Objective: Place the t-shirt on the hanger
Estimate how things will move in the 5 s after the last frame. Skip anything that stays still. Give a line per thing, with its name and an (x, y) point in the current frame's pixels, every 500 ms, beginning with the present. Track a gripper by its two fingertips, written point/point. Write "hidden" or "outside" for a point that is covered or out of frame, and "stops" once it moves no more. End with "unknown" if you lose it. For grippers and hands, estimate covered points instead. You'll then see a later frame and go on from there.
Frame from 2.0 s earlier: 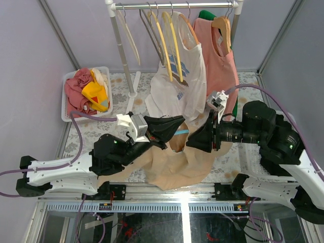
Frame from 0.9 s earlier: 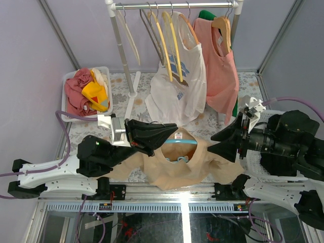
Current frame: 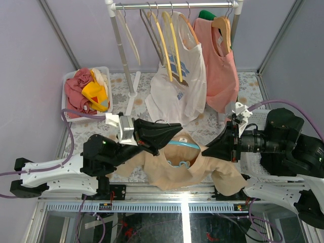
tan t-shirt: (178, 164) (187, 159) (197, 154) (200, 152) (203, 151) (204, 152) (205, 156) (205, 157) (205, 156) (204, 152) (202, 146)
blue hanger: (170, 147) (184, 141) (200, 135) (205, 132) (209, 132) (210, 133) (206, 137) (207, 139) (210, 140) (212, 134) (212, 123)
robot's left gripper: (183, 126)/(183, 126) (170, 112)/(173, 116) (134, 111)/(138, 113) (142, 127)/(149, 130) (144, 127)/(145, 127) (133, 115)/(133, 115) (132, 117)/(144, 127) (149, 134)/(156, 147) (145, 133)/(145, 133) (122, 108)/(122, 108) (129, 106)/(137, 109)
robot's right gripper: (200, 149)/(200, 148) (212, 148)/(213, 146) (231, 145)/(232, 143) (236, 142)/(237, 140) (239, 143)/(240, 141) (244, 143)/(244, 142) (242, 144)/(243, 142) (243, 153)/(243, 151) (247, 153)/(248, 150) (247, 147)/(248, 145) (244, 136)/(245, 134)

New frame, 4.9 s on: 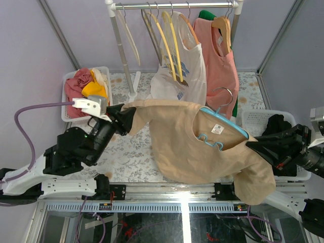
tan t-shirt: (201, 147) (202, 134) (197, 98) (205, 94) (199, 131) (202, 145) (223, 147) (243, 151) (217, 153) (202, 145) (206, 133)
blue hanger: (212, 126) (208, 106) (210, 64) (231, 65) (196, 92) (197, 107) (227, 112) (251, 115) (214, 115) (197, 104) (207, 86)
robot's left gripper: (128, 105)/(136, 107) (124, 103)/(131, 105) (121, 103)/(128, 104) (107, 98)/(113, 99) (113, 102)/(121, 103) (110, 104)/(119, 106) (107, 103)/(117, 104) (139, 105)/(150, 109) (137, 103)/(147, 106) (126, 102)/(136, 104) (125, 103)/(135, 105)
robot's right gripper: (245, 138)/(246, 136) (238, 123)/(239, 121) (254, 77)/(256, 74) (275, 88)/(276, 85) (217, 106)/(219, 104) (229, 115)/(230, 113) (255, 106)/(257, 104) (285, 131)/(287, 130) (229, 125)/(230, 124) (210, 107)/(212, 106) (228, 99)/(230, 98)

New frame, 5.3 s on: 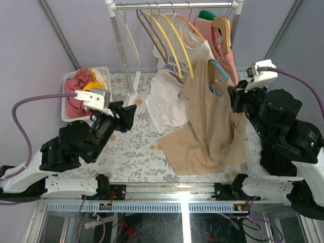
tan t-shirt: (209, 124) (198, 109) (195, 96) (203, 94) (200, 85) (193, 83) (192, 84) (194, 84) (198, 87) (195, 84) (193, 84)
blue hanger: (214, 74) (198, 55) (199, 38) (220, 37) (206, 32) (194, 31) (193, 31) (199, 31) (205, 34) (200, 31) (196, 31)
robot's left gripper: (127, 102)/(137, 105) (125, 101)/(135, 103) (124, 101)/(134, 104) (124, 101)/(133, 103) (117, 101)/(126, 103) (117, 104)/(126, 106) (129, 108)/(138, 111) (130, 109)/(139, 112) (129, 109)/(138, 112) (131, 111)/(140, 114) (141, 119)/(149, 122)
robot's right gripper: (228, 86)/(231, 85) (206, 64)/(209, 63) (209, 47)/(211, 47) (232, 45)/(234, 45) (224, 40)/(227, 40) (208, 38)/(210, 38) (209, 39)/(211, 39) (215, 39)/(217, 39) (222, 45)/(225, 45) (214, 39)/(216, 39) (209, 38)/(212, 38)

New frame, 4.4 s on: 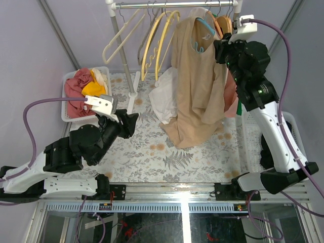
tan t-shirt: (195, 84) (194, 84) (193, 84) (194, 85) (194, 86) (194, 86) (194, 86) (194, 86) (194, 86) (191, 86) (187, 83)
blue hanger: (201, 31) (196, 31) (195, 32) stops
robot's left gripper: (131, 111)/(139, 113) (140, 118)/(148, 121) (148, 123)/(156, 126) (156, 129)/(163, 132) (151, 126)/(159, 129) (158, 126)/(166, 129) (150, 123)/(157, 124) (167, 108)/(172, 109) (177, 94)/(179, 94) (169, 90)/(169, 90) (156, 72)/(156, 72)
robot's right gripper: (216, 40)/(218, 40) (211, 38)/(213, 37) (208, 39)/(210, 39) (202, 44)/(216, 43) (218, 59)/(237, 59) (224, 86)/(242, 85) (223, 113)/(238, 111) (219, 117)/(234, 116) (216, 120)/(232, 118) (218, 121)/(234, 119) (219, 122)/(235, 119)

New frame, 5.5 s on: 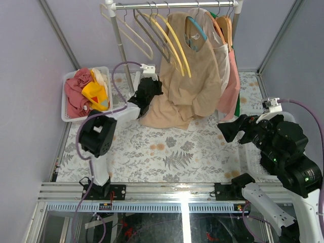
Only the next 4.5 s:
robot's left gripper: (159, 82)/(159, 82) (160, 78)/(168, 78) (143, 85)/(159, 84) (129, 111)/(145, 108) (121, 121)/(137, 118) (116, 125)/(132, 121) (109, 128)/(125, 122) (104, 129)/(120, 122) (102, 130)/(118, 123) (101, 132)/(117, 125)
robot's right gripper: (218, 122)/(234, 120) (214, 123)/(231, 121) (216, 126)/(234, 126) (224, 126)/(243, 128) (221, 126)/(240, 128) (227, 130)/(246, 134) (231, 135)/(249, 139) (233, 134)/(251, 139) (227, 132)/(245, 135) (227, 132)/(245, 134)

